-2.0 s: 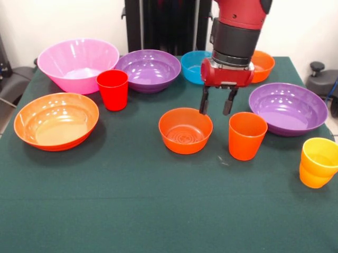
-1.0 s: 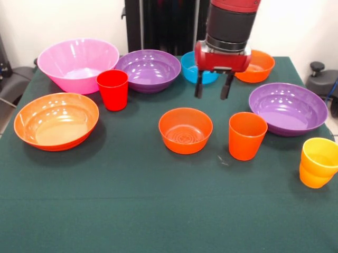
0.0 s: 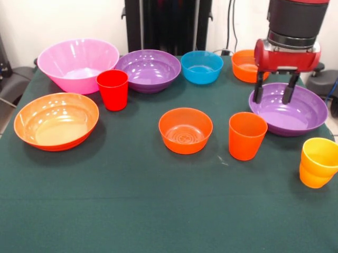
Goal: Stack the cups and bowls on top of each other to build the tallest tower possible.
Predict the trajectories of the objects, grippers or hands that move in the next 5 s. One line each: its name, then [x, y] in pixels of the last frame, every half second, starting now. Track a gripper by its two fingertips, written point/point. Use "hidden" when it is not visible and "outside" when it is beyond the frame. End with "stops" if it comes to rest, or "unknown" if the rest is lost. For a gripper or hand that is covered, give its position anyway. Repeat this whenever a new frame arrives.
orange cup: [247, 135] [247, 135] [246, 135] [245, 135] [243, 134] [238, 133] [232, 134] [232, 127] [227, 116] [219, 111] [213, 108]
gripper: [284, 104]/[263, 103] [283, 116]/[262, 115] [275, 128]/[255, 127] [262, 140]/[243, 138] [257, 146]/[239, 144] [248, 145]/[247, 145] [244, 146]/[244, 146] [246, 138]/[246, 138] [244, 128]/[244, 128] [235, 124]/[235, 124] [229, 120]/[229, 120]

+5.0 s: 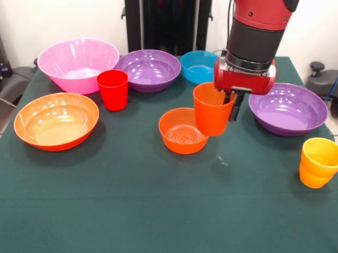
orange cup: [213, 108] [201, 105] [191, 106] [188, 109] [187, 111] [183, 117] [182, 125] stops
gripper: [229, 120]/[229, 120] [217, 117]/[217, 117] [204, 118]/[204, 118] [203, 121]/[203, 121] [201, 122]/[201, 122] [203, 127]/[196, 126] [212, 131]/[193, 129] [218, 129]/[199, 127] [225, 116]/[205, 115] [225, 111]/[204, 109] [198, 102]/[177, 99]

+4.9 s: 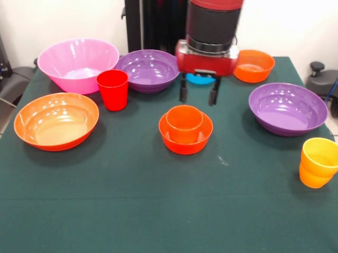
gripper: [207, 104]/[186, 102] [166, 96]/[145, 93] [159, 96]/[138, 93] [167, 98]/[146, 96] [163, 99]/[142, 98] [168, 101]/[147, 100] [173, 102]/[153, 102] [183, 95]/[163, 95] [210, 81]/[192, 82] [223, 74]/[205, 75] [219, 71]/[202, 72]

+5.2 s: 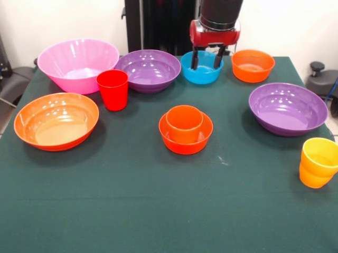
blue bowl: [202, 67] [202, 67] [202, 67] [202, 67] [202, 67] [202, 67] [202, 67] [202, 67] [202, 67] [204, 67] [209, 67]
gripper: [216, 68]/[199, 69] [216, 69]/[200, 70] [215, 77]/[200, 77] [208, 77]/[194, 76] [208, 76]/[193, 75] [209, 75]/[194, 74] [208, 68]/[193, 65] [211, 60]/[197, 55] [208, 61]/[196, 55] [217, 65]/[205, 60] [225, 69]/[212, 65]

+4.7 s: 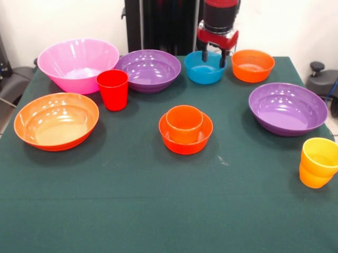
blue bowl: [205, 67] [211, 67] [213, 67] [213, 67] [213, 67] [213, 67] [213, 67] [212, 67] [207, 65] [201, 63] [199, 56]
gripper: [222, 67]/[209, 63] [225, 68]/[213, 64] [225, 66]/[212, 62] [225, 66]/[212, 62] [226, 63]/[213, 59] [229, 66]/[215, 61] [234, 69]/[219, 64] [233, 70]/[219, 66] [228, 71]/[214, 66] [217, 70]/[217, 70] [217, 64]/[217, 64]

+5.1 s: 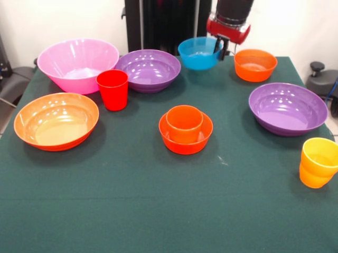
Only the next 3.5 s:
blue bowl: [200, 53] [206, 37] [208, 59] [206, 77] [200, 89] [184, 94] [174, 95] [172, 93]
gripper: [219, 59]/[219, 59] [226, 47]/[226, 47] [231, 68]/[231, 68] [231, 86]/[231, 86] [230, 98]/[230, 98] [212, 109]/[212, 109] [200, 108]/[200, 108] [200, 107]/[200, 107]

